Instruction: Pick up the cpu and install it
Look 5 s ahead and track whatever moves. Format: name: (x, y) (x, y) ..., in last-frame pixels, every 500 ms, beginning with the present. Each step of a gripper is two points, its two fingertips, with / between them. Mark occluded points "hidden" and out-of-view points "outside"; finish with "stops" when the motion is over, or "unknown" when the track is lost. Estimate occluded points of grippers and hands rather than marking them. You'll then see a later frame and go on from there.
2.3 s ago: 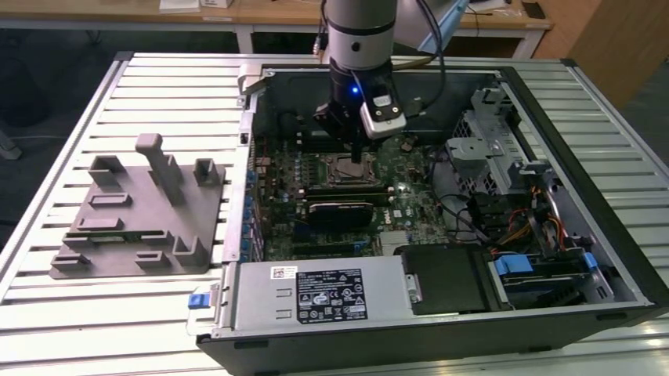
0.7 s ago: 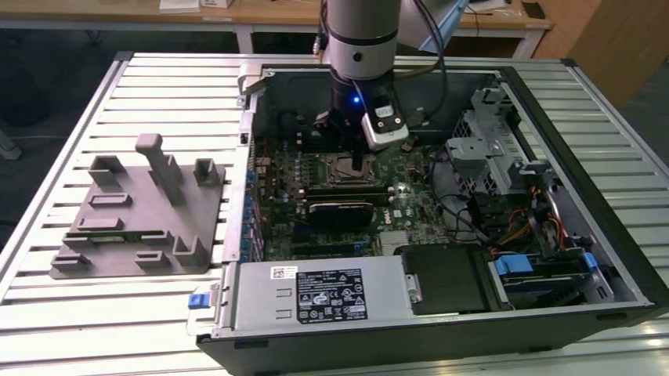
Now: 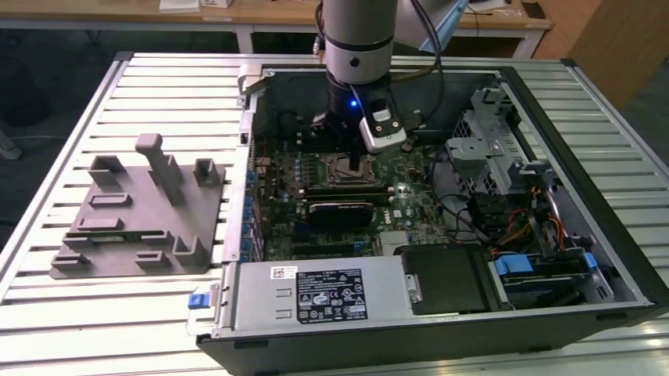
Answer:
gripper: (356, 171)/(355, 171) (353, 173)/(352, 173) (352, 177)/(352, 176) (350, 178)/(349, 178) (346, 179)/(346, 179) (346, 179)/(345, 179) (342, 180)/(342, 180) stops

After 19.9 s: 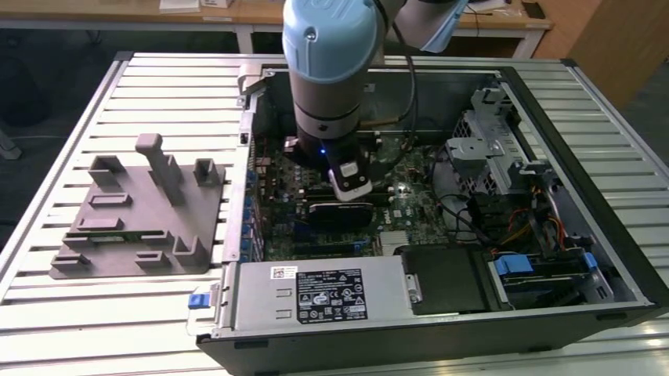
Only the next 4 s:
gripper: (328, 180)/(327, 180) (329, 183)/(329, 183) (335, 183)/(335, 183) (339, 179)/(339, 179) (343, 177)/(342, 177) (347, 175)/(347, 175) (351, 172)/(351, 172) stops

